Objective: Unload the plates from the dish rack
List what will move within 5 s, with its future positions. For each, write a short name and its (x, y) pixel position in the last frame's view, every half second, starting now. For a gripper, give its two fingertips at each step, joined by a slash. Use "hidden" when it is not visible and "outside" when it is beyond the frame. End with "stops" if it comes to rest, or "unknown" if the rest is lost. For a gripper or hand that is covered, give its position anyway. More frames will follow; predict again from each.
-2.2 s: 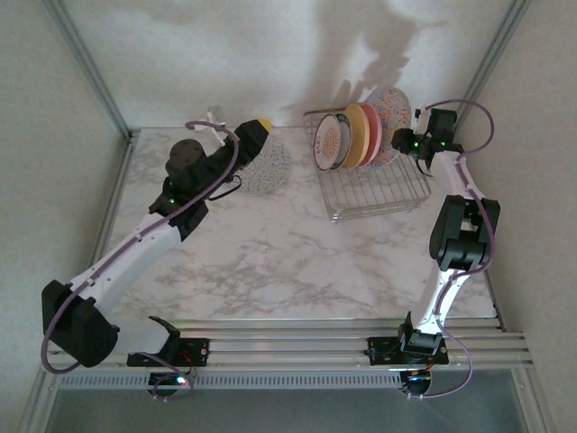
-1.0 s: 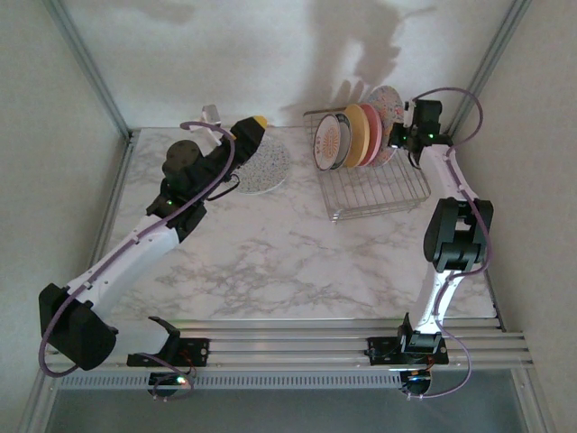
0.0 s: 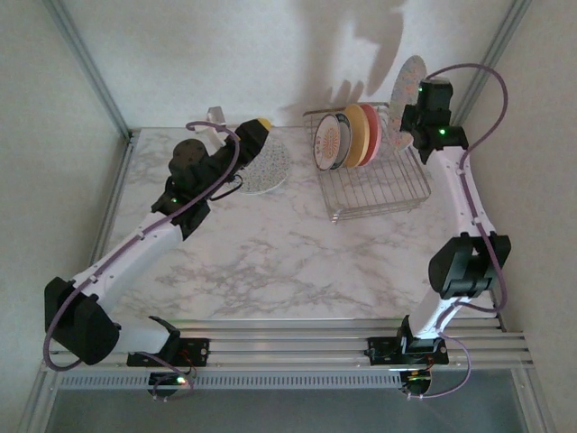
large multicolored floral plate: (407, 103) (394, 105) (381, 107) (365, 107) (348, 107) (327, 108) (305, 108) (281, 128) (257, 153) (248, 163) (250, 162)
robot's left gripper: (261, 132)/(268, 123) (280, 136)/(287, 126) (308, 155)/(313, 142) (314, 147)/(319, 135) (314, 138)/(316, 133) (312, 130)/(312, 130) (286, 127)/(287, 127) (238, 154)/(239, 153) (229, 179)/(230, 178) (231, 186)/(231, 185) (234, 181)/(234, 180)
robot's right gripper: (422, 114)/(422, 114) (432, 119)/(433, 119) (411, 127)/(411, 127) (380, 127)/(380, 128) (371, 132)/(371, 133) (369, 131)/(371, 136) (369, 125)/(384, 140) (342, 144)/(369, 143) (315, 161)/(342, 149) stops

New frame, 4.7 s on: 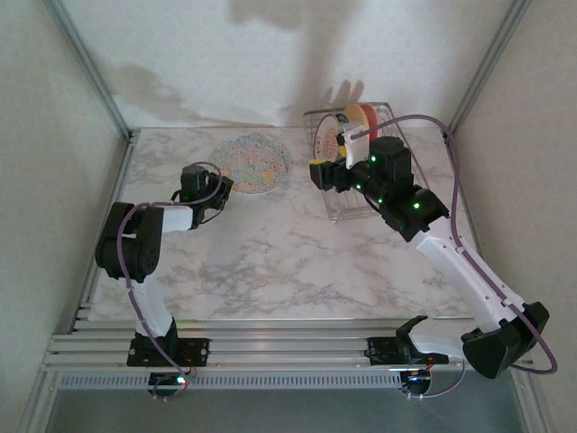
robot's left gripper: (232, 184)/(232, 183) (235, 179)/(235, 178) (236, 176)/(238, 170) (235, 179)/(239, 169) (232, 186)/(239, 173) (229, 187)/(237, 174) (225, 190)/(235, 174) (234, 163)/(245, 145) (239, 158)/(250, 142) (238, 156)/(248, 141) (230, 138)/(236, 126)
robot's right gripper: (313, 163)/(339, 151) (312, 163)/(338, 151) (311, 163)/(337, 152) (311, 164)/(337, 153) (311, 164)/(337, 154) (311, 164)/(337, 154) (322, 152)/(351, 146) (373, 130)/(395, 132) (377, 135)/(390, 136) (376, 135)/(385, 135) (377, 132)/(384, 133)

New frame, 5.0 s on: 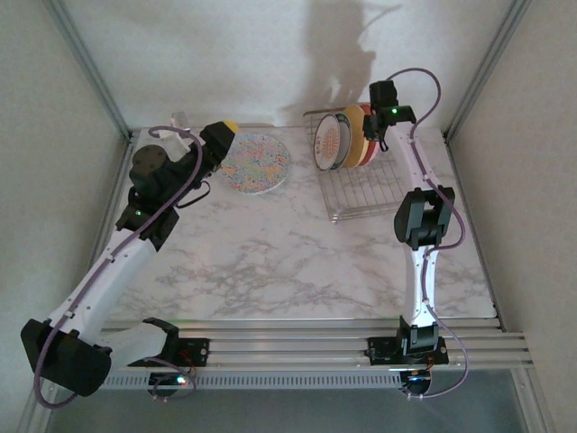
pink plate: (366, 134) (366, 134) (365, 133) (365, 130) (365, 119) (368, 107) (383, 97) (400, 89) (364, 108) (338, 122) (317, 130)
robot's left gripper: (230, 138)/(236, 126) (230, 139)/(236, 126) (230, 139)/(236, 126) (232, 141)/(237, 128) (232, 139)/(238, 126) (239, 138)/(244, 125) (241, 133)/(246, 121) (269, 135)/(276, 121) (303, 145)/(316, 136) (296, 150)/(307, 144) (293, 147)/(294, 146)
robot's right gripper: (377, 132)/(384, 133) (379, 133)/(383, 133) (381, 132)/(383, 133) (381, 127)/(383, 127) (389, 118)/(390, 118) (401, 100)/(402, 100) (416, 93)/(417, 93) (441, 90)/(442, 90) (400, 124)/(401, 124) (365, 140)/(365, 140) (351, 142)/(362, 148)

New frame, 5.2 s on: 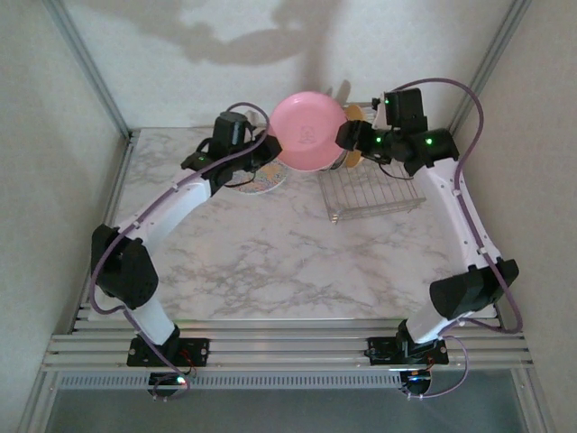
pink plate: (308, 131) (250, 147) (243, 157) (256, 166) (286, 201) (286, 213) stops
robot's left gripper: (279, 147)/(280, 147) (223, 165)/(223, 165) (224, 180)/(224, 179) (233, 182)/(234, 181) (261, 212)/(262, 211) (260, 221)/(261, 220) (252, 229)/(262, 224) (246, 212)/(262, 203) (246, 171)/(257, 159) (240, 166)/(249, 153) (237, 161)/(246, 148)
robot's right gripper: (341, 139)/(361, 147) (308, 151)/(338, 147) (283, 164)/(313, 156) (283, 162)/(313, 155) (283, 163)/(313, 156) (284, 163)/(313, 157) (289, 163)/(319, 158) (356, 129)/(383, 131) (361, 132)/(376, 132) (362, 128)/(372, 127) (365, 129)/(373, 128)

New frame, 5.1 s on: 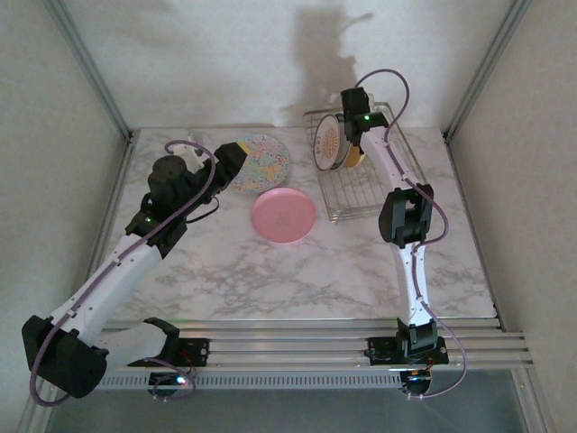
yellow plate: (354, 135) (354, 134) (351, 131) (351, 124) (363, 112) (388, 99) (388, 116) (358, 141) (333, 154) (316, 165) (299, 176)
robot's left gripper: (237, 161)/(246, 148) (234, 158)/(243, 145) (233, 158)/(242, 146) (234, 158)/(242, 146) (234, 158)/(243, 146) (245, 151)/(254, 139) (283, 153)/(294, 140) (300, 164)/(311, 153) (302, 164)/(309, 158) (302, 162)/(302, 161) (274, 177)/(275, 176)
robot's right gripper: (364, 131)/(372, 130) (367, 130)/(370, 130) (366, 126)/(369, 126) (368, 120)/(371, 120) (383, 107)/(386, 106) (405, 92)/(409, 92) (416, 121)/(421, 122) (379, 152)/(383, 154) (356, 154)/(359, 156) (345, 152)/(361, 163) (334, 166)/(364, 175)

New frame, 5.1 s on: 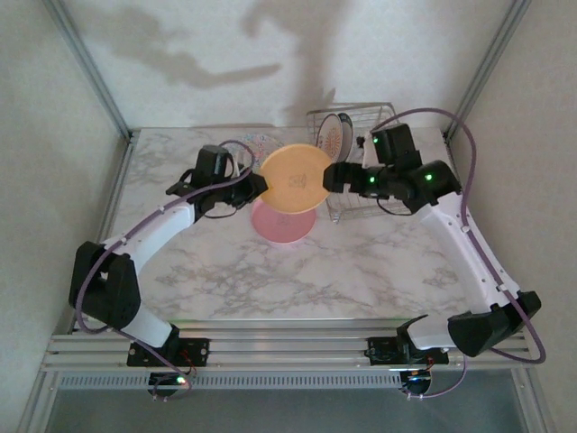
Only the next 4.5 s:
yellow plate: (296, 179) (281, 204) (277, 211) (281, 211) stops
robot's left gripper: (268, 188)/(269, 187) (248, 224)/(249, 223) (249, 220)/(250, 219) (255, 216)/(256, 216) (255, 219)/(256, 219) (247, 219)/(259, 213) (243, 211)/(255, 206) (249, 164)/(260, 157) (251, 144)/(259, 137) (247, 136)/(255, 129)
robot's right gripper: (328, 180)/(359, 184) (311, 217)/(342, 211) (308, 212)/(338, 206) (308, 211)/(338, 206) (307, 211)/(337, 206) (307, 211)/(338, 206) (335, 169)/(366, 169) (351, 144)/(368, 146) (349, 137)/(360, 139) (352, 137)/(359, 138)

